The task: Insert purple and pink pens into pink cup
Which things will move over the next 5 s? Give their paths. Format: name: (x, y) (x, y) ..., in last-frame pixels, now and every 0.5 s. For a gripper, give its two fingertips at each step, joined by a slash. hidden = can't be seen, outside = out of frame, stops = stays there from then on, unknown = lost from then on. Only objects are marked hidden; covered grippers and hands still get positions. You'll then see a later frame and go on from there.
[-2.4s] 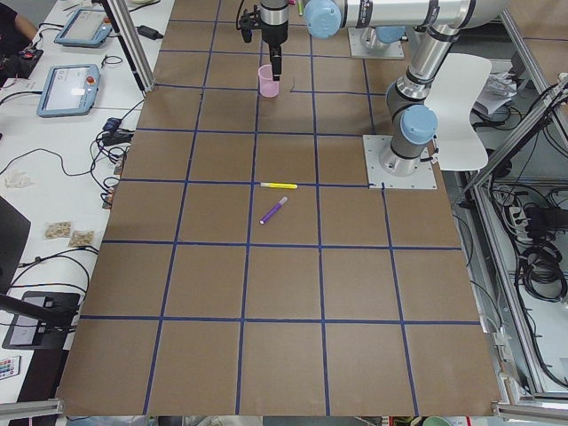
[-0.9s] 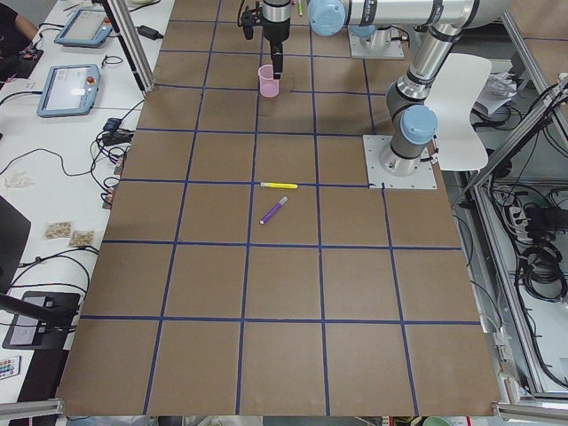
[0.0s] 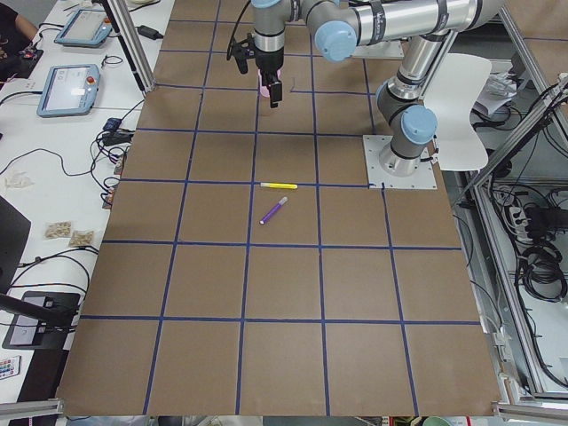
purple pen: (273, 210) (273, 210) (273, 210) (273, 210) (273, 210) (273, 210) (274, 210) (268, 201) (257, 186) (250, 172) (243, 157)
pink pen: hidden hidden hidden (279, 3) (271, 9) (264, 14) (270, 30) (276, 45) (275, 53) hidden hidden
left gripper: (274, 107)/(279, 100) (273, 149)/(279, 143) (272, 190)/(279, 185) (270, 219)/(278, 215) (269, 221)/(275, 217) (268, 223)/(272, 220) (267, 223)/(270, 220) (259, 212)/(262, 209) (246, 196)/(248, 192) (236, 179)/(238, 175) (228, 162)/(230, 158)
right gripper: outside outside outside (290, 6)/(290, 3) (282, 12)/(282, 9) (275, 18)/(274, 15) (281, 34)/(281, 30) (283, 45)/(286, 43) (278, 50)/(282, 49) (274, 54)/(280, 54) (272, 58)/(277, 58)

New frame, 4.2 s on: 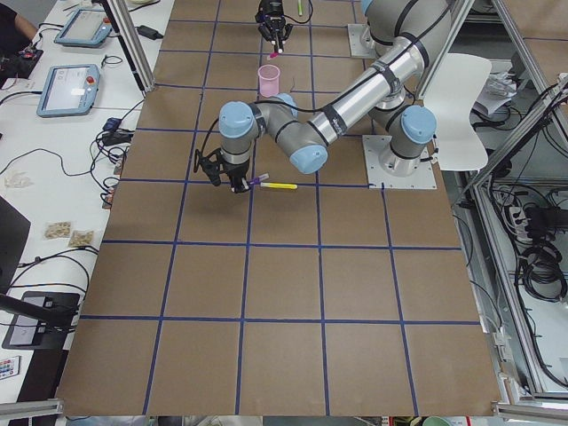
purple pen: (254, 182) (248, 167) (241, 153) (235, 142) (230, 135) (236, 103) (243, 70) (251, 67) (259, 70) (266, 72) (267, 75)
left gripper: (241, 191)/(244, 186) (233, 174)/(236, 169) (225, 157)/(227, 153) (219, 145)/(221, 141) (214, 138)/(216, 134) (222, 103)/(224, 100) (229, 69)/(232, 66) (239, 65)/(241, 62) (249, 67)/(251, 64) (257, 69)/(258, 65) (255, 65)/(253, 57)
right gripper: (276, 51)/(281, 51) (273, 55)/(279, 55) (271, 59)/(276, 59) (266, 58)/(272, 58) (258, 55)/(267, 55) outside outside outside outside outside outside

